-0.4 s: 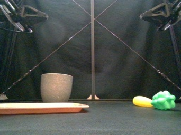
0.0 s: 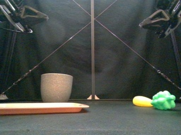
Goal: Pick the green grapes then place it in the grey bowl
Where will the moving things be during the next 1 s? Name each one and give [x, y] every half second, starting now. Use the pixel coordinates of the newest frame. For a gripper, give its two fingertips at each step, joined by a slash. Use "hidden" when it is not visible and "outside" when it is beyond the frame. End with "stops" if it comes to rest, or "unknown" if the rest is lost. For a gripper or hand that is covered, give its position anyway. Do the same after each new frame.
robot's left gripper: [51, 22]/[51, 21] [51, 25]/[51, 25] [51, 31]/[51, 31]
robot's right gripper: [150, 19]/[150, 19] [159, 36]/[159, 37] [151, 46]/[160, 63]

